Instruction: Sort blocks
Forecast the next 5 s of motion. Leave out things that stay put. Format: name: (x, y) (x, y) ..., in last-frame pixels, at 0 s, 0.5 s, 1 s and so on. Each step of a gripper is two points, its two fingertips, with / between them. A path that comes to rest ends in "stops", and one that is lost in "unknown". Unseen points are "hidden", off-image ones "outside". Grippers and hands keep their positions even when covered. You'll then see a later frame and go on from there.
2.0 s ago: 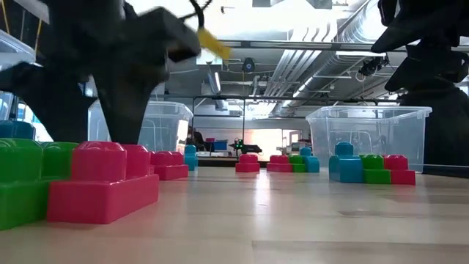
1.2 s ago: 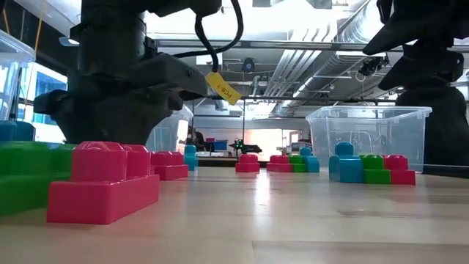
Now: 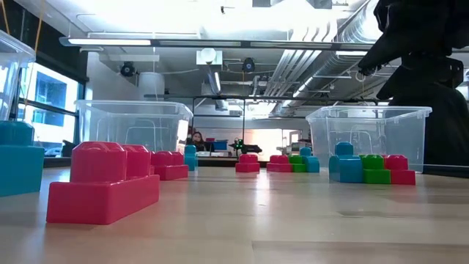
long blue block: (15, 160) (15, 160) (15, 160) (15, 160) (20, 162) (25, 163) (31, 165) (34, 166) stops
robot's left gripper: outside outside (80, 27)/outside (42, 112)/(38, 109) outside outside outside (66, 66)/(66, 66) (26, 29)/(16, 16) (55, 81)/(36, 51) (12, 146)/outside
robot's right gripper: (369, 82)/(378, 100) (359, 59)/(368, 84) (353, 37)/(360, 67) (354, 39)/(360, 68) (356, 47)/(362, 74) (357, 49)/(363, 76) (357, 50)/(364, 76) (357, 50)/(364, 77) (361, 58)/(367, 82) stops

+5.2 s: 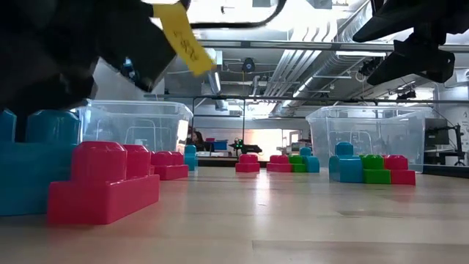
long blue block: (35, 166) (67, 84) hidden hidden hidden hidden (349, 10) (350, 48) (351, 110) (347, 161) (347, 162)
red two-stud block: (104, 183) (126, 184) (130, 184) stops
robot's left gripper: outside (79, 98)/(72, 92) outside outside outside outside outside (235, 56)/(241, 44) (232, 54)/(233, 40) (233, 52)/(235, 38) (238, 36)/(239, 21)
robot's right gripper: (362, 61)/(369, 84) (359, 54)/(366, 79) outside outside outside outside outside (345, 70)/(348, 72) (346, 111)/(356, 114) (345, 70)/(357, 80) (436, 77)/(452, 91)

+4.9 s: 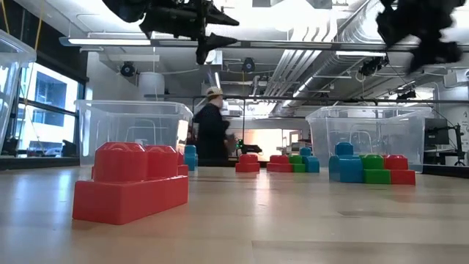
blue block: hidden hidden hidden hidden hidden (361, 54) (348, 96) (335, 138) (327, 163) stops
robot's left gripper: (237, 39)/(239, 24) (238, 34)/(239, 19) (238, 34)/(239, 19) (238, 35)/(239, 19) (238, 18)/(237, 2) outside outside outside outside outside outside
robot's right gripper: (398, 66)/(411, 81) outside outside outside outside (360, 62)/(361, 62) (348, 102)/(352, 103) (318, 69)/(332, 74) (294, 112)/(294, 112) (298, 134)/(298, 134) (298, 143)/(298, 143)

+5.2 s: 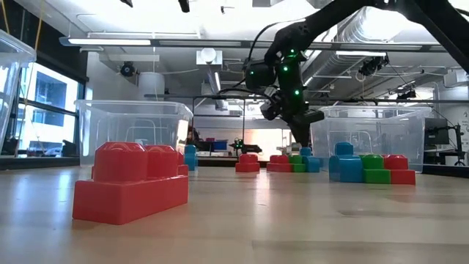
long blue block: (347, 162) (347, 162) (347, 162) (347, 162) (347, 162) (347, 160) (347, 159) (345, 157) (336, 160) stops
blue block: (327, 163) (327, 163) (327, 163) (327, 163) (327, 163) (325, 162) (324, 162) (320, 162) (312, 162) stops
clear plastic bin: (369, 139) (369, 139) (369, 139) (369, 139) (369, 139) (365, 136) (362, 132) (354, 130) (344, 136) (351, 139) (351, 139)
robot's right gripper: (299, 144)/(299, 144) (295, 147)/(295, 147) (302, 135)/(302, 135) (318, 107)/(318, 107) (334, 129)/(335, 129) (311, 145)/(331, 146) (316, 156)/(331, 157) (310, 160)/(323, 161) (306, 151)/(319, 153) (324, 145)/(338, 145) (312, 169)/(326, 171)

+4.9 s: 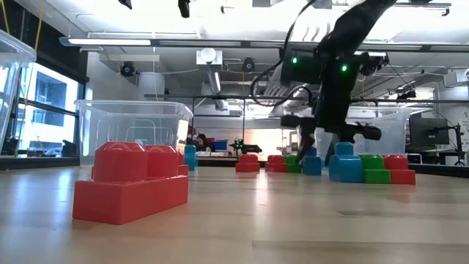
blue block: (311, 162) (313, 157) (314, 153) (327, 88) (332, 117) (328, 148) (326, 151) stops
blue block: (345, 164) (345, 164) (345, 164) (345, 164) (345, 164) (345, 164) (345, 164) (345, 164) (345, 164) (323, 164) (302, 164)
robot's left gripper: outside outside outside outside outside outside (248, 39)/(249, 31) (321, 78)/(321, 78) (363, 123)/(363, 123) (351, 141)/(351, 141) (280, 176)/(280, 176)
robot's right gripper: (311, 165)/(325, 167) (313, 170)/(324, 171) (331, 152)/(332, 152) (347, 90)/(347, 90) (338, 106)/(345, 107) (316, 68)/(329, 79) (302, 36)/(306, 49) (299, 14)/(299, 14) (296, 23)/(296, 23) stops

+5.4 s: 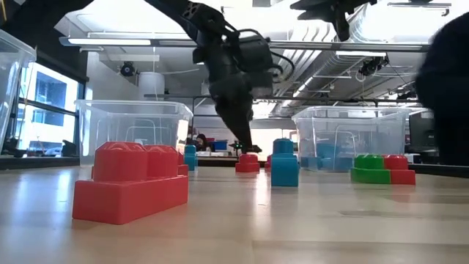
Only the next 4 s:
blue block: (284, 164) (284, 164) (284, 164) (284, 164) (284, 164) (284, 164) (284, 164) (270, 164) (258, 164)
robot's left gripper: (249, 148)/(249, 148) (245, 108)/(245, 108) (231, 113)/(231, 113) (275, 136)/(275, 136) (293, 149)/(293, 149) (292, 149)/(292, 149) (288, 151)/(288, 151) (294, 148)/(294, 148) (250, 177)/(250, 177)
robot's right gripper: (295, 19)/(295, 19) (297, 5)/(297, 5) (321, 70)/(321, 70) (308, 143)/(308, 143) (299, 158)/(299, 158) (297, 157)/(297, 157) (301, 157)/(301, 157) (294, 158)/(294, 158) (300, 164)/(300, 164)

